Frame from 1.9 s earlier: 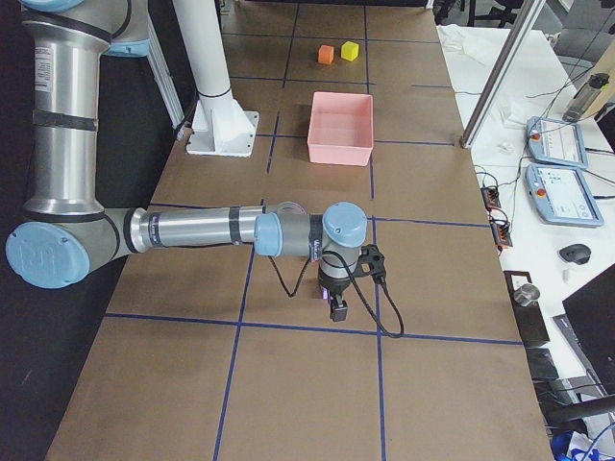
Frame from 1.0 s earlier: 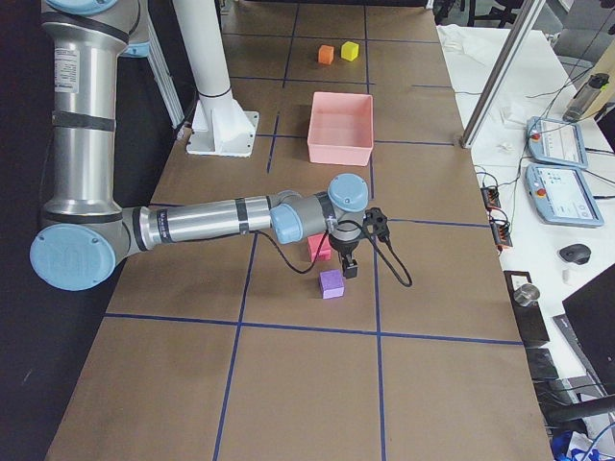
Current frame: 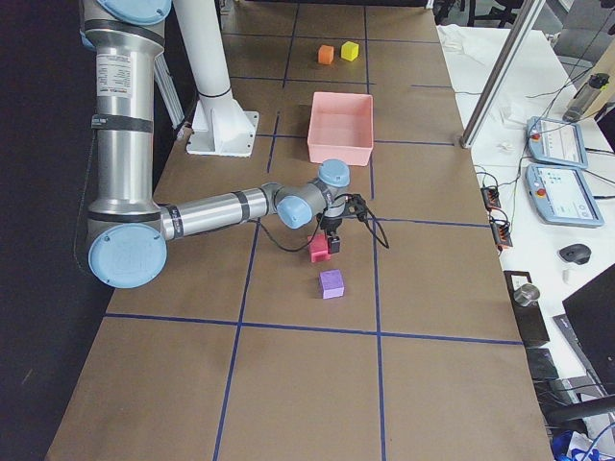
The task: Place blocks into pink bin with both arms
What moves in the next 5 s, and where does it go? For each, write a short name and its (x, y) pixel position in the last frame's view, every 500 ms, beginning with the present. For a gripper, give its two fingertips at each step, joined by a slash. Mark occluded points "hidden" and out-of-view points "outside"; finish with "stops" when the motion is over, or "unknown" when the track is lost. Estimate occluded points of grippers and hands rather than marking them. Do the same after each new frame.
red block: (319, 248) (322, 239) (325, 231) (327, 214) (329, 176) (331, 137) (333, 130) (334, 139) hidden hidden hidden
robot's left gripper: outside outside outside outside outside outside outside outside (352, 3)/(345, 10) (359, 22)/(350, 29) (356, 37)/(347, 43)
robot's right gripper: (324, 230)/(331, 252) (315, 240)/(322, 262) (316, 239)/(321, 254) (327, 206)/(332, 220) (339, 152)/(341, 165) (332, 122)/(331, 133) (332, 113)/(330, 130) (344, 116)/(342, 133) (358, 136)/(361, 155) (364, 173)/(373, 195) (359, 199)/(372, 223)

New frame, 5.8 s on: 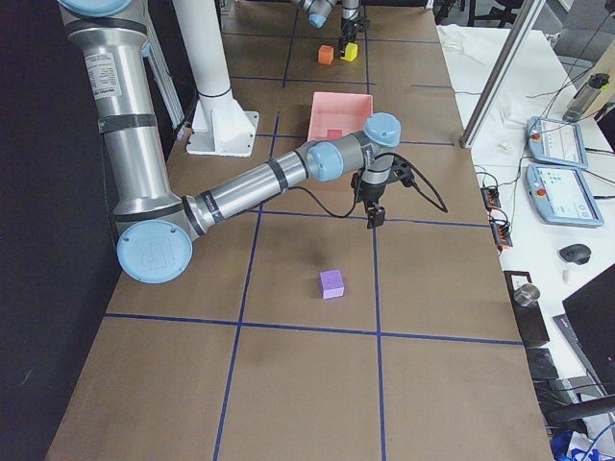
purple block: (332, 283) (332, 283) (332, 283) (332, 283) (332, 283) (332, 283) (332, 285) (334, 282) (338, 277) (351, 237) (352, 180)
yellow block: (349, 52) (355, 52) (357, 56) (348, 72) (340, 88) (328, 111) stops
robot's left gripper: (349, 48)/(342, 55) (351, 51)/(347, 55) (364, 51)/(361, 55) (360, 64)/(358, 68) (339, 87)/(339, 93) (334, 87)/(334, 99) (333, 88)/(332, 99) (333, 88)/(332, 99) (332, 87)/(331, 98) (336, 78)/(333, 89) (349, 55)/(342, 65)
robot's right gripper: (358, 203)/(370, 227) (357, 204)/(370, 228) (353, 209)/(365, 234) (348, 209)/(360, 234) (344, 219)/(357, 244) (332, 248)/(344, 273) (327, 263)/(336, 288) (323, 273)/(332, 298) (329, 270)/(336, 287) (345, 231)/(351, 246) (352, 168)/(355, 182)

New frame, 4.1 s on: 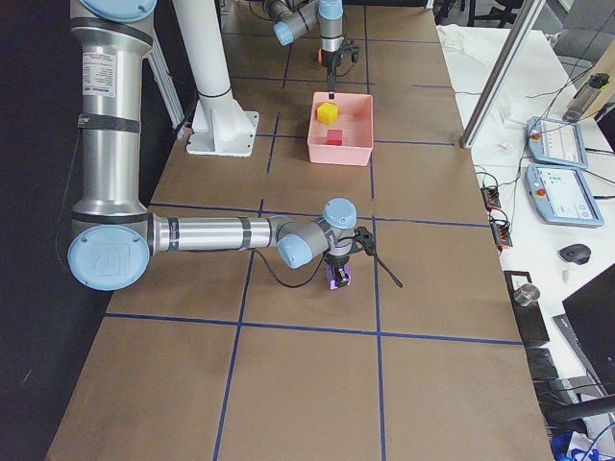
purple block: (338, 276) (354, 228) (352, 170) (349, 134) (345, 112) (343, 116) (340, 121) stops
robot's left gripper: (333, 87)/(331, 98) (339, 74)/(334, 85) (351, 50)/(343, 60) (355, 29)/(345, 38) (352, 27)/(342, 36) (347, 26)/(337, 34) (339, 26)/(332, 34) (334, 35)/(329, 43) (328, 45)/(323, 53) (325, 50)/(319, 58) (325, 54)/(321, 59)
robot's right gripper: (332, 267)/(338, 283) (348, 219)/(353, 234) (351, 159)/(353, 172) (342, 124)/(342, 136) (342, 108)/(340, 118) (347, 95)/(343, 109) (353, 99)/(351, 115) (352, 112)/(351, 130) (351, 118)/(351, 136) (351, 121)/(351, 138) (355, 122)/(357, 140)

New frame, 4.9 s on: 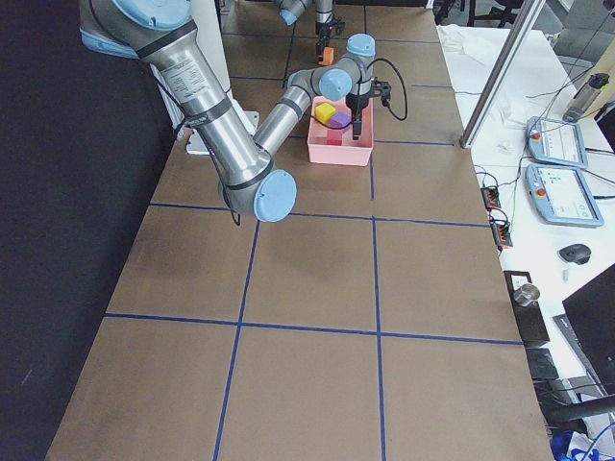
orange block: (326, 57) (334, 55) (341, 67) (349, 87) (352, 103) (353, 117) (354, 132) (355, 138) stops
robot's left gripper: (324, 54)/(321, 59) (331, 54)/(327, 59) (340, 56)/(338, 62) (342, 82)/(342, 89) (347, 104)/(348, 114) (354, 89)/(354, 102) (360, 54)/(355, 65) (364, 10)/(358, 19) outside outside outside
robot's right gripper: (354, 121)/(356, 139) (363, 133)/(368, 151) (368, 161)/(377, 180) (367, 191)/(380, 213) (365, 200)/(378, 222) (363, 207)/(377, 230) (349, 240)/(363, 267) (327, 273)/(334, 305) (323, 277)/(330, 309) stops

